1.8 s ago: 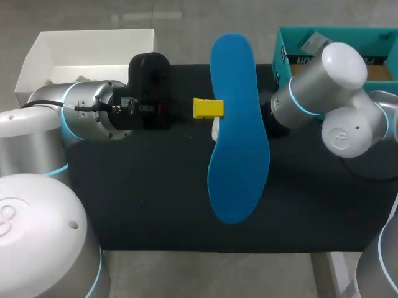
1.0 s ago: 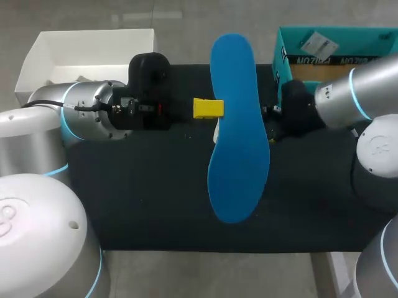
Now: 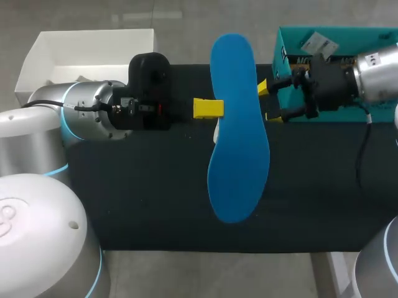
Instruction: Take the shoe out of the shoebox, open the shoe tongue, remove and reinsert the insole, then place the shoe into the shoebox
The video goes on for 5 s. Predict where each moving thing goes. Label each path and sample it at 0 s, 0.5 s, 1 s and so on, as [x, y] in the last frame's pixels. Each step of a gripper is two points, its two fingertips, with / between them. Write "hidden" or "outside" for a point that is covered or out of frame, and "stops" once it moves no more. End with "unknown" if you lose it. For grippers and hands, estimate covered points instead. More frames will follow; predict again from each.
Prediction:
black and blue insole: [239, 130] [239, 130] [238, 135] [225, 99] [213, 64] [216, 60] [224, 63] [231, 77] [246, 89] [257, 90] [256, 93]
left gripper: [223, 108]/[222, 112] [223, 108]/[222, 112] [224, 115]/[223, 117] [212, 88]/[212, 86] [201, 60]/[200, 55] [204, 60]/[205, 55] [211, 66]/[215, 62] [217, 87]/[220, 82] [233, 101]/[236, 96] [241, 96]/[248, 89] [228, 89]/[247, 76]
right gripper: [251, 94]/[266, 118] [277, 54]/[284, 88] [280, 50]/[285, 86] [280, 50]/[285, 86] [280, 50]/[285, 86] [280, 50]/[285, 86] [280, 50]/[285, 86] [278, 48]/[283, 83] [269, 47]/[276, 79] [260, 54]/[267, 80] [257, 64]/[263, 81]

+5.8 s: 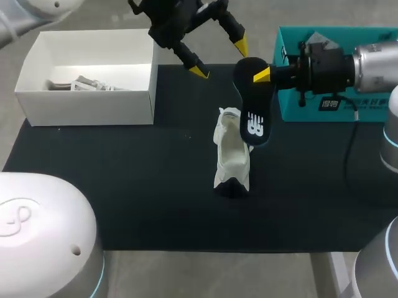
black and blue insole: [254, 99] [246, 95] [246, 95] [246, 95] [248, 95] [254, 95] [260, 95] [265, 93] [264, 90] [259, 87] [256, 87]
left gripper: [208, 78]/[246, 57] [207, 56]/[252, 50] [209, 53]/[257, 50] [212, 52]/[261, 51] [212, 56]/[259, 50] [207, 66]/[247, 51] [201, 75]/[236, 51] [201, 83]/[228, 51] [212, 86]/[229, 51] [229, 85]/[238, 53] [247, 81]/[254, 59]
right gripper: [253, 79]/[255, 84] [246, 75]/[248, 80] [245, 75]/[247, 80] [245, 75]/[247, 80] [248, 75]/[249, 80] [254, 75]/[256, 80] [260, 74]/[262, 79] [265, 72]/[267, 77] [265, 69]/[267, 74] [260, 65]/[262, 70] [256, 65]/[258, 70]

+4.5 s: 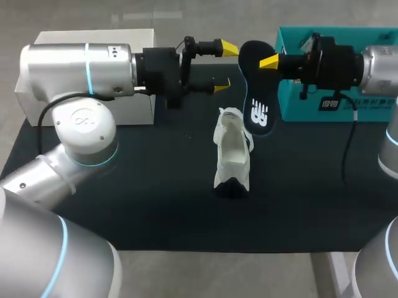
black and blue insole: [259, 87] [255, 87] [255, 88] [256, 89] [255, 90] [251, 92] [246, 95] [242, 98] [241, 99] [239, 101] [238, 103]
left gripper: [230, 84]/[239, 53] [248, 81]/[255, 59] [250, 81]/[254, 66] [249, 81]/[252, 72] [250, 79]/[253, 74] [246, 81]/[248, 75] [241, 84]/[243, 78] [238, 87]/[240, 81] [236, 88]/[239, 82] [234, 90]/[237, 85] [233, 92]/[236, 86]
right gripper: [259, 65]/[261, 70] [256, 65]/[258, 70] [256, 66]/[258, 71] [256, 66]/[258, 72] [256, 65]/[260, 75] [266, 58]/[269, 86] [279, 63]/[284, 96] [301, 87]/[314, 114] [332, 89]/[348, 115] [378, 75]/[385, 100] outside

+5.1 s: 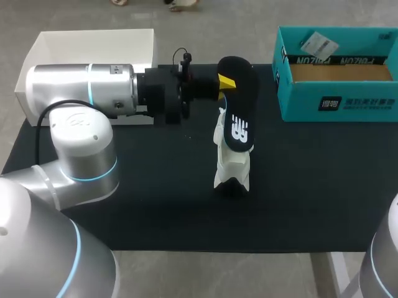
black and blue insole: [238, 103] [238, 103] [240, 126] [239, 127] [235, 135] [233, 143] [236, 152] [238, 156] [236, 160] stops
left gripper: [233, 92]/[236, 86] [234, 92]/[236, 86] [234, 115]/[237, 111] [232, 117]/[234, 113] [229, 128]/[231, 125] [228, 140]/[230, 136] [232, 148]/[235, 145] [235, 153]/[237, 150] [232, 158]/[234, 155] [231, 159]/[234, 156] [231, 157]/[234, 151]

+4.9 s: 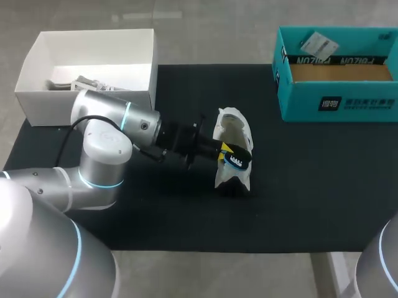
black and blue insole: [236, 156] [233, 160] [234, 156] [234, 151] [234, 150] [233, 150] [233, 148] [233, 151] [233, 148] [231, 145] [232, 145]
left gripper: [232, 156]/[234, 153] [229, 161]/[235, 144] [229, 155]/[232, 151] [228, 153]/[231, 150] [230, 151]/[231, 148] [228, 150]/[229, 147] [228, 151]/[230, 145] [224, 166]/[235, 136] [228, 156]/[232, 150] [226, 149]/[228, 146] [227, 156]/[231, 145]

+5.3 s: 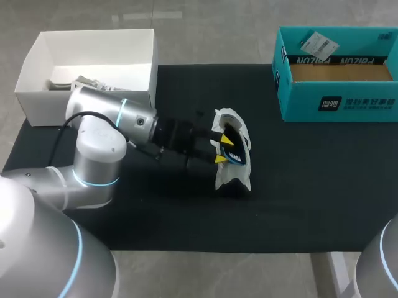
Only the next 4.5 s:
left gripper: [228, 160]/[234, 145] [228, 159]/[234, 146] [229, 157]/[234, 147] [230, 159]/[234, 151] [231, 160]/[235, 154] [232, 159]/[236, 152] [231, 160]/[235, 151] [231, 160]/[233, 153] [230, 158]/[235, 144] [228, 150]/[235, 136]

